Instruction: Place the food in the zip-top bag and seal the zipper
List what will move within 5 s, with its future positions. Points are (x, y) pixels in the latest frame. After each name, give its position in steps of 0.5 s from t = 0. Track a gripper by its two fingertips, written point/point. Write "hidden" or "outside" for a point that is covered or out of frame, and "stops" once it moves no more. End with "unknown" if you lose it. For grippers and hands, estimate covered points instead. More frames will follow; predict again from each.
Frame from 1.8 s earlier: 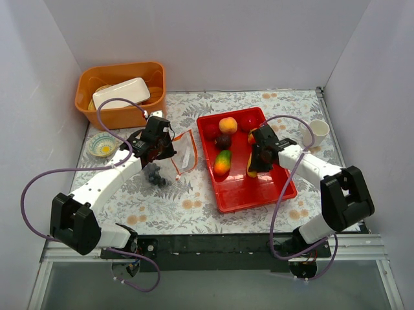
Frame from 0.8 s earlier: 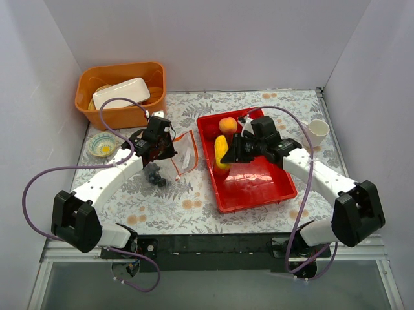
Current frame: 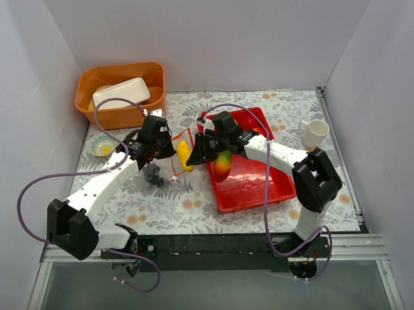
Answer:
yellow corn cob: (185, 156) (179, 153) (164, 159) (156, 160) (154, 158) (155, 158) stops
robot's left gripper: (173, 151)/(174, 150) (178, 152)/(179, 152) (173, 150)/(174, 150) (165, 145)/(166, 144) (165, 144)/(166, 144) (166, 145)/(167, 145) stops
robot's right gripper: (188, 163)/(191, 163) (177, 157)/(180, 158) (169, 161)/(177, 162) (180, 157)/(191, 157) (204, 154)/(217, 156) (216, 154)/(233, 156) (222, 154)/(239, 156) (223, 156)/(240, 159) (221, 165)/(238, 168) (219, 163)/(233, 166) (222, 162)/(229, 163)

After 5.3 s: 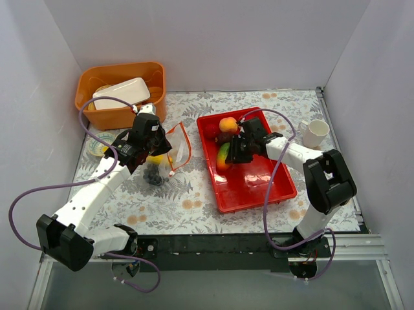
green and orange mango: (224, 157) (230, 151) (230, 151) (230, 152) (236, 148) (240, 146) (240, 144) (240, 144) (239, 147) (239, 150) (228, 153)
robot's right gripper: (227, 161)/(233, 162) (229, 166)/(240, 166) (223, 159)/(239, 160) (226, 149)/(244, 156) (227, 152)/(245, 158) (230, 154)/(249, 156) (229, 138)/(247, 138) (232, 141)/(247, 138) (232, 146)/(245, 144) (236, 153)/(248, 151) (224, 150)/(234, 149)

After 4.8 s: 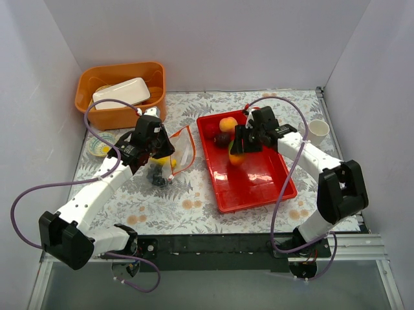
green and orange mango: (237, 152) (209, 156) (185, 155) (182, 146) (178, 153) (174, 159) (173, 161) (174, 161) stops
robot's right gripper: (231, 152)/(242, 151) (205, 154)/(214, 153) (183, 154)/(191, 154) (179, 145)/(188, 145) (173, 147)/(184, 147) (182, 144)/(199, 141) (190, 156)/(200, 156) (195, 160)/(195, 160) (203, 157)/(203, 157) (212, 156)/(227, 153) (237, 147)/(257, 146)

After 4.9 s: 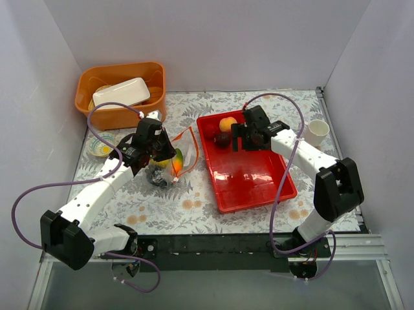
orange-red tomato: hidden (256, 136) (254, 138) (249, 145) (241, 157) (242, 160) (242, 162) (241, 163) (239, 160) (215, 151) (192, 151)
robot's right gripper: (234, 149)/(254, 148) (247, 138)/(267, 138) (246, 137)/(263, 136) (244, 145)/(257, 144) (237, 158)/(250, 156) (237, 158)/(251, 156) (237, 155)/(250, 154) (239, 159)/(249, 158) (237, 157)/(247, 157) (216, 147)/(225, 146) (188, 151)/(197, 149)

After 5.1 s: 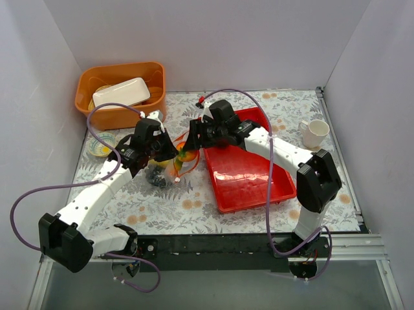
clear zip-top bag with orange zipper: (171, 160) (171, 158) (171, 156) (171, 154) (165, 142) (156, 135) (145, 147) (159, 158) stops
yellow corn cob: (162, 161) (161, 159) (161, 158) (162, 157) (166, 149) (156, 139) (139, 150) (160, 155) stops
green and orange mango: (177, 163) (176, 164) (176, 165) (176, 164) (173, 150) (164, 145) (147, 155) (163, 165) stops
orange-red tomato: (186, 151) (182, 158) (182, 155) (181, 155) (164, 141) (148, 142) (129, 152) (148, 156) stops
bunch of dark grapes: (157, 177) (157, 176) (160, 175) (160, 174) (163, 167) (153, 161) (123, 166) (140, 171) stops
robot's left gripper: (177, 152)/(178, 152) (173, 148)/(174, 148) (172, 145)/(173, 145) (172, 145)/(173, 145) (146, 124)/(146, 124) (134, 131)/(135, 131) (139, 136)/(140, 136) (157, 151)/(158, 151) (162, 148)/(163, 148) stops
robot's right gripper: (184, 149)/(193, 147) (177, 151)/(193, 146) (193, 151)/(207, 147) (197, 159)/(198, 159) (180, 141)/(180, 141) (175, 138)/(175, 138) (174, 156)/(174, 156) (186, 165)/(192, 163) (220, 139)/(234, 139) (231, 139)/(246, 140) (221, 135)/(237, 136)

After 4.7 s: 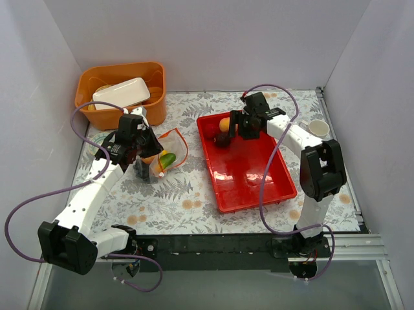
dark red apple: (223, 139) (223, 139) (224, 141) (221, 141) (202, 145) (178, 151) (175, 148) (174, 154) (176, 156) (179, 153) (180, 154)
bunch of dark grapes: (142, 170) (143, 170) (143, 170) (143, 170) (144, 171) (145, 171) (145, 171) (146, 172) (149, 172) (153, 173) (154, 173)
robot's left gripper: (162, 148)/(163, 148) (161, 148)/(161, 147) (160, 148)/(161, 148) (161, 148)/(162, 148) (164, 148)/(165, 148) (165, 149)/(166, 149) (165, 149)/(166, 148) (163, 145)/(164, 144) (154, 140)/(155, 140) (157, 139)/(158, 138) (158, 138)/(159, 138)
robot's right gripper: (227, 137)/(243, 138) (218, 137)/(234, 138) (219, 141)/(230, 142) (223, 145)/(234, 146) (196, 147)/(207, 145) (172, 152)/(184, 150) (169, 151)/(182, 147) (172, 148)/(189, 143) (211, 129)/(230, 128) (202, 128)/(220, 127) (206, 126)/(221, 126)

